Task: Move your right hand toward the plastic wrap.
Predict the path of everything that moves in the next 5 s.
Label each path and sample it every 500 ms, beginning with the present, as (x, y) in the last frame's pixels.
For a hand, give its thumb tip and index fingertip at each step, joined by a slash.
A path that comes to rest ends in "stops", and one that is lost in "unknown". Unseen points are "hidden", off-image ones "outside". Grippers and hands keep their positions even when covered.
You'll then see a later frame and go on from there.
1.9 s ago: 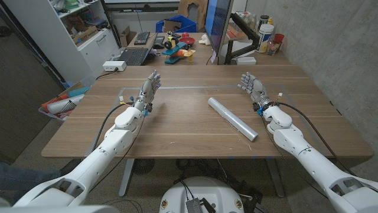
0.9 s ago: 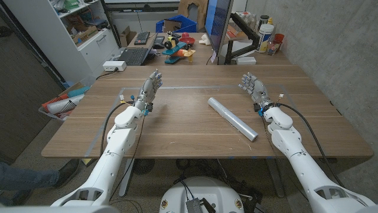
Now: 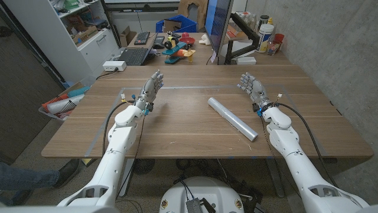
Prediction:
right robot hand: (247, 73)/(242, 75) (246, 73)/(242, 75) (245, 73)/(241, 75) (244, 74)/(239, 74) (242, 74)/(237, 73) (239, 74)/(234, 73) (236, 73)/(232, 73) (234, 74)/(229, 73) (232, 75)/(227, 74) (230, 77)/(225, 75) (227, 79)/(224, 76)

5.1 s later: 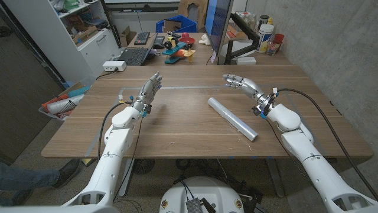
right robot hand: (227, 79)/(223, 76) (225, 82)/(222, 77) (223, 84)/(221, 78) (220, 86)/(218, 80) (219, 88)/(217, 80) (218, 90)/(216, 82) (217, 92)/(215, 83) (217, 94)/(214, 85) (216, 97)/(214, 86) (215, 99)/(213, 88) (214, 101)/(213, 90)

